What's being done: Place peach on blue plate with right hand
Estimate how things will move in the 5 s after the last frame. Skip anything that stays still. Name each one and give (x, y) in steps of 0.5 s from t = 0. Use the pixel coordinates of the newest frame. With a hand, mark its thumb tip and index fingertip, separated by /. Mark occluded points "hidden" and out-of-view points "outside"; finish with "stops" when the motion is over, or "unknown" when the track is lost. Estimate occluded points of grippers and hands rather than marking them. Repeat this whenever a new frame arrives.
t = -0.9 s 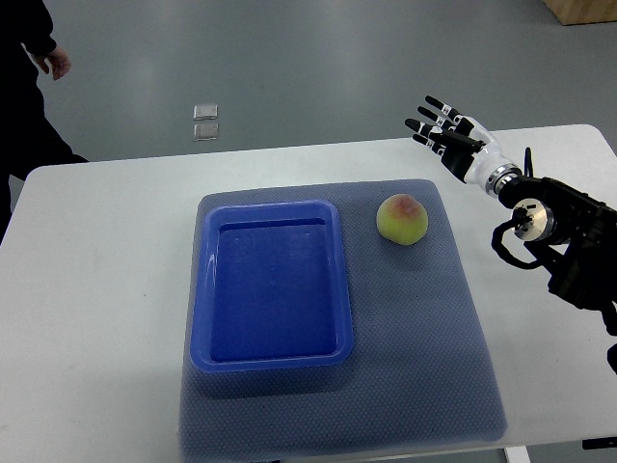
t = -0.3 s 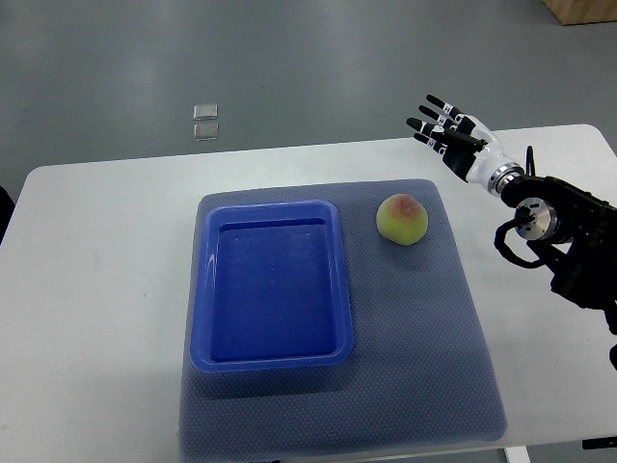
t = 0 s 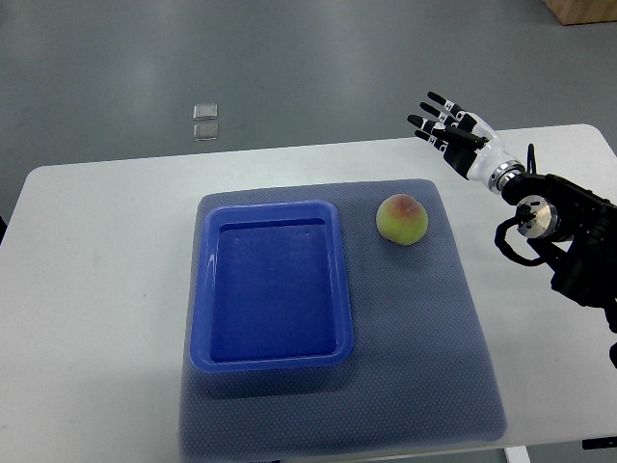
yellow-red peach: (402, 219) (402, 219) (402, 219) (402, 219) (402, 219) (402, 219) (402, 219) (396, 214) (372, 196) (349, 178) (275, 216)
black and white robot hand: (410, 119)/(430, 95) (410, 119)/(430, 95) (408, 121)/(426, 95) (399, 132)/(412, 95) (396, 142)/(388, 87) (410, 200)/(371, 155) (422, 235)/(366, 196) (422, 235)/(367, 197) (398, 216)/(345, 179) (374, 197)/(323, 161) (303, 232)/(246, 200)

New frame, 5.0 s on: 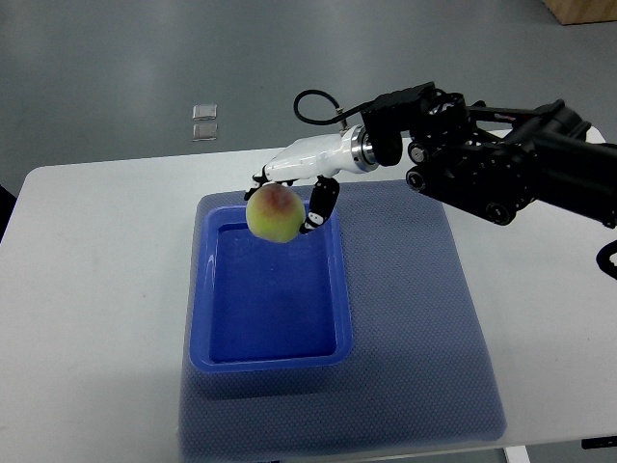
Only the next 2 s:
yellow-red peach: (276, 213) (253, 275) (253, 292) stops
black and white robot hand: (304, 230)/(247, 197) (282, 288)/(223, 261) (294, 266)/(225, 232) (346, 198)/(322, 165) (397, 131)/(419, 99)

